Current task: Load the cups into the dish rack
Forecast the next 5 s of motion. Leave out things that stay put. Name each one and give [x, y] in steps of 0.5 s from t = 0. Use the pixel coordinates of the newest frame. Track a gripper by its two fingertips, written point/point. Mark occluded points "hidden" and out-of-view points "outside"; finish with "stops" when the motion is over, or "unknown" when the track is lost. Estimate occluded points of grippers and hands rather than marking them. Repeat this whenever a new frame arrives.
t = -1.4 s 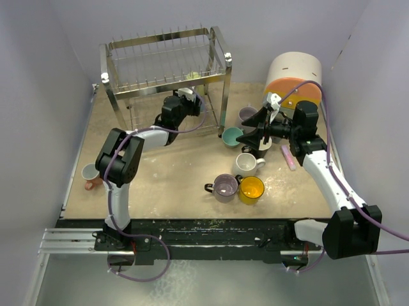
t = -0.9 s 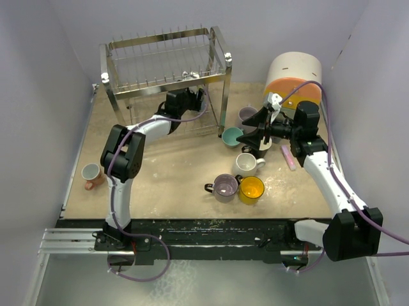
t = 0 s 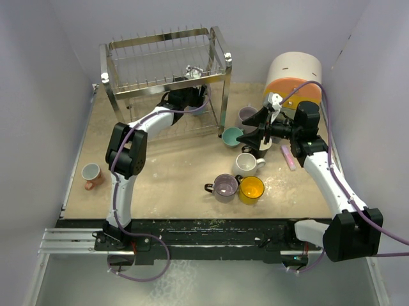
robot's left gripper: [191, 93]/[204, 98] [190, 94]/[205, 99] [186, 98]/[204, 103] [184, 102]/[202, 108] [189, 103]/[200, 107] [190, 99]/[205, 104] [187, 109]/[204, 115] [184, 117]/[201, 125] [184, 126]/[201, 136] [177, 142]/[193, 149] [177, 158]/[191, 161]
robot's right gripper: [237, 137]/[242, 122] [237, 137]/[242, 122] [237, 137]/[242, 122] [237, 137]/[242, 122] [237, 137]/[242, 121] [237, 137]/[242, 121] [237, 137]/[242, 121] [237, 136]/[242, 121] [237, 136]/[243, 120] [237, 140]/[242, 123] [240, 149]/[240, 125]

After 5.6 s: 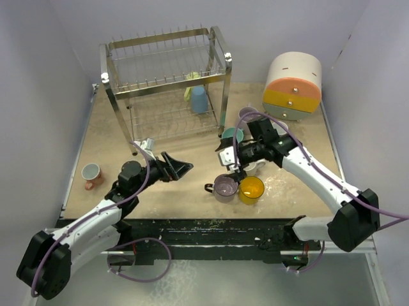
purple mug with black handle: [223, 188] [223, 188] [224, 187] [219, 182] [218, 180] [219, 180] [220, 180] [232, 163] [242, 147] [238, 149] [230, 151]
robot's left gripper: [181, 165]/[192, 165] [177, 167]/[188, 165] [178, 168]/[188, 165] [183, 169]/[191, 167] [191, 160]/[197, 169] [199, 158]/[204, 171] [204, 160]/[209, 173] [195, 164]/[199, 169] [212, 171]/[211, 165] [214, 167]/[210, 161] [215, 172]/[212, 167]
robot's right gripper: [224, 175]/[216, 152] [221, 178]/[217, 165] [221, 177]/[221, 175] [214, 171]/[214, 170] [216, 165]/[216, 164] [215, 166]/[215, 165] [216, 166]/[216, 165] [227, 150]/[227, 150] [240, 130]/[240, 129] [240, 135]/[240, 134] [229, 150]/[228, 150]

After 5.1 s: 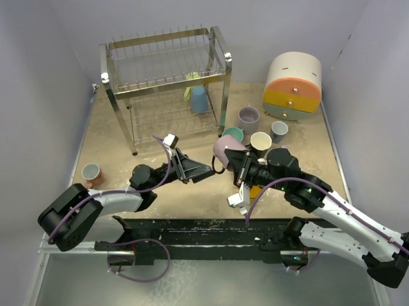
purple mug with black handle: [228, 152] [225, 151] [223, 151] [221, 152] [214, 155] [205, 155] [199, 151] [198, 143] [196, 131] [194, 119] [185, 112]
robot's left gripper: [214, 171]/[211, 168] [215, 168]/[213, 167] [219, 169]/[218, 168] [219, 168]/[219, 168] [213, 170]/[213, 170] [205, 168]/[206, 168] [199, 165]/[200, 165] [197, 156]/[198, 156] [196, 139]/[198, 140] [191, 132]/[193, 132] [180, 123]/[182, 123]
robot's right gripper: [225, 152]/[225, 151] [220, 152]/[219, 151] [219, 154]/[219, 154] [222, 155]/[220, 153] [228, 161]/[223, 157] [229, 152]/[225, 140] [244, 128]/[245, 114] [244, 137]/[247, 124] [244, 142]/[248, 129] [246, 141]/[250, 128] [247, 140]/[251, 127]

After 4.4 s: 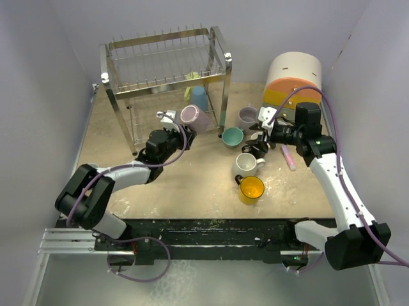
purple mug with black handle: [195, 120] [186, 113] [177, 105] [174, 101] [172, 98] [175, 95] [177, 93] stops
robot's left gripper: [193, 132]/[195, 133] [181, 126]/[183, 126] [175, 117]/[177, 117] [171, 110]/[173, 110] [169, 106]/[171, 106] [171, 104]/[173, 104] [173, 102]/[176, 102] [168, 100]/[179, 100] [167, 104]/[180, 105] [168, 117]/[181, 120] [172, 132]/[185, 139]

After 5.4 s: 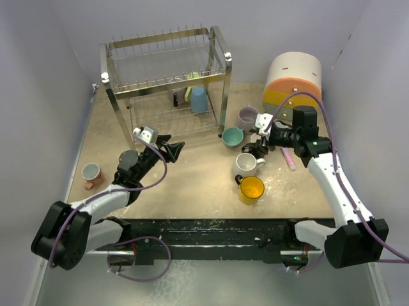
black mug with white interior: [258, 145] [258, 145] [258, 145] [258, 145] [258, 145] [258, 145] [259, 145] [261, 143] [265, 137] [263, 129] [249, 120]
robot's left gripper: [171, 135]/[184, 142] [176, 147]/[185, 153] [186, 151]/[193, 154] [197, 158]/[204, 162] [207, 165]/[215, 168] [204, 162]/[212, 164] [202, 161]/[210, 163] [201, 161]/[210, 163] [200, 161]/[208, 164] [200, 157]/[207, 163] [218, 152]/[215, 157]
robot's right gripper: [246, 144]/[249, 131] [247, 144]/[250, 132] [254, 142]/[257, 130] [254, 141]/[259, 130] [258, 135]/[264, 124] [263, 131]/[272, 125] [265, 137]/[272, 132] [268, 137]/[269, 136] [273, 131]/[274, 131] [272, 121]/[272, 120] [257, 104]/[257, 104]

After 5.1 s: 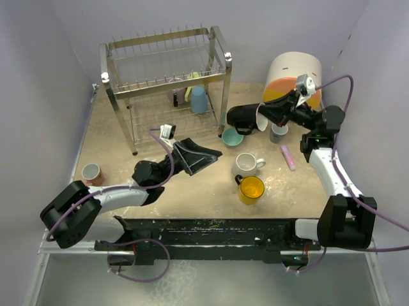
black mug with white interior: [247, 119] [246, 132] [244, 138] [243, 141] [234, 143] [220, 145] [205, 147] [193, 148] [187, 136] [186, 131] [179, 119]
robot's left gripper: [221, 152]/[217, 157] [247, 160]/[243, 160] [253, 156]/[248, 153] [252, 155]/[250, 153] [251, 157]/[250, 156] [237, 155]/[236, 155] [216, 159]/[216, 159] [203, 159]/[204, 160] [191, 148]/[193, 149] [187, 143]/[190, 145] [177, 130]/[180, 131]
robot's right gripper: [256, 105]/[256, 105] [255, 119]/[255, 118] [254, 124]/[254, 123] [251, 128]/[252, 127] [251, 130]/[251, 129] [248, 140]/[251, 124] stops

